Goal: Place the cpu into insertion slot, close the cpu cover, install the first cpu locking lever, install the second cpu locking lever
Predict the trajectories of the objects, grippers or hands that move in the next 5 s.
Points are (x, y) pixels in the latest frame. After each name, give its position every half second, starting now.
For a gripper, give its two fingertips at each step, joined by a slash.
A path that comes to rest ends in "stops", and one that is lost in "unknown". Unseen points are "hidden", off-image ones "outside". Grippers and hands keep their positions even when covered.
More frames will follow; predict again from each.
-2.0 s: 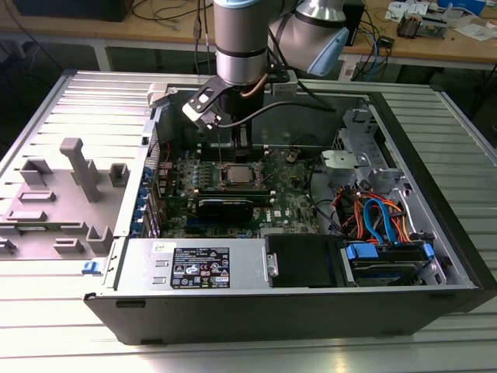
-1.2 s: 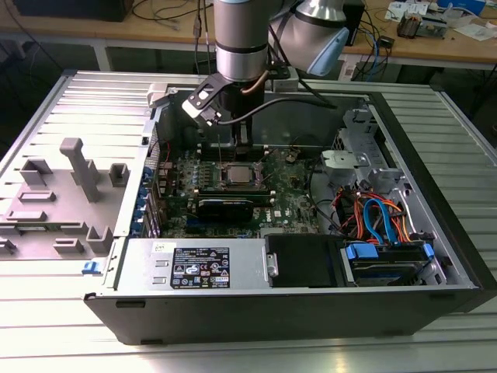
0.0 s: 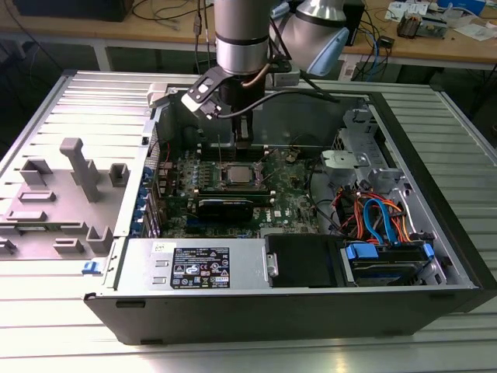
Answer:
gripper: (241, 156)/(241, 156) (241, 153)/(241, 153) (241, 149)/(241, 149) (241, 149)/(241, 148) (242, 149)/(242, 148) (243, 149)/(243, 148) (246, 149)/(246, 148) stops

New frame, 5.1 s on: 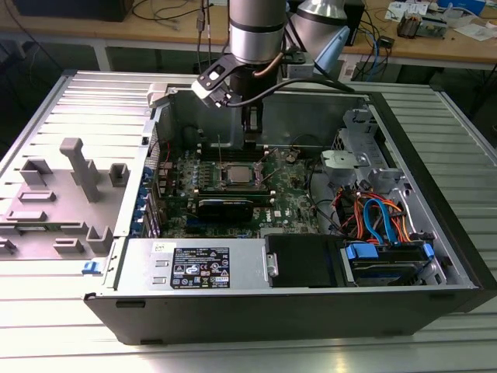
gripper: (249, 149)/(249, 149) (250, 149)/(250, 149) (251, 149)/(251, 149) (252, 149)/(252, 149) (252, 149)/(252, 149) (253, 149)/(253, 149) (254, 149)/(254, 149) (255, 149)/(255, 149) stops

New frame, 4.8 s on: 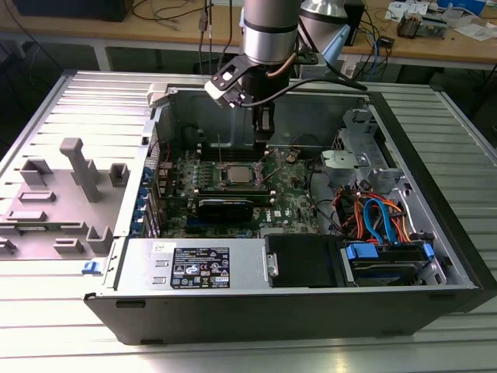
gripper: (259, 149)/(259, 149) (259, 149)/(259, 149) (261, 149)/(261, 149) (262, 149)/(262, 149) (263, 149)/(263, 149) (264, 149)/(264, 149) (266, 149)/(266, 149) (267, 149)/(267, 149) (268, 149)/(268, 149) stops

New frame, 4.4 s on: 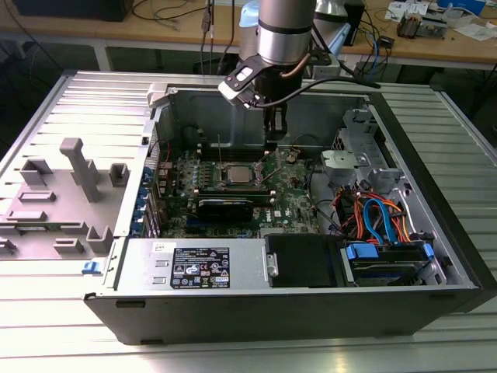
gripper: (270, 149)/(270, 149) (271, 149)/(271, 149) (273, 149)/(273, 149) (274, 150)/(274, 149) (276, 150)/(276, 149) (277, 150)/(277, 149) (279, 150)/(279, 149) (280, 150)/(280, 149) (282, 150)/(282, 149) stops

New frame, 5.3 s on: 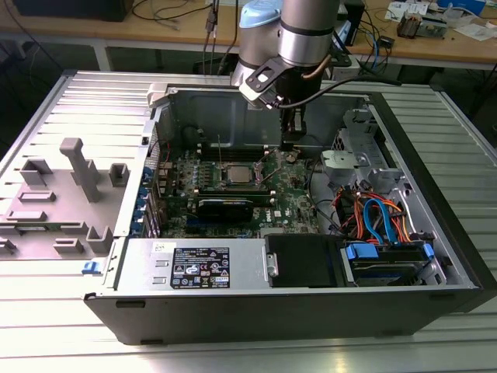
gripper: (286, 150)/(286, 150) (286, 150)/(286, 150) (292, 158)/(292, 157) (288, 159)/(288, 158) (286, 158)/(286, 158) (286, 158)/(285, 158) (284, 158)/(284, 158) (282, 158)/(282, 158) stops

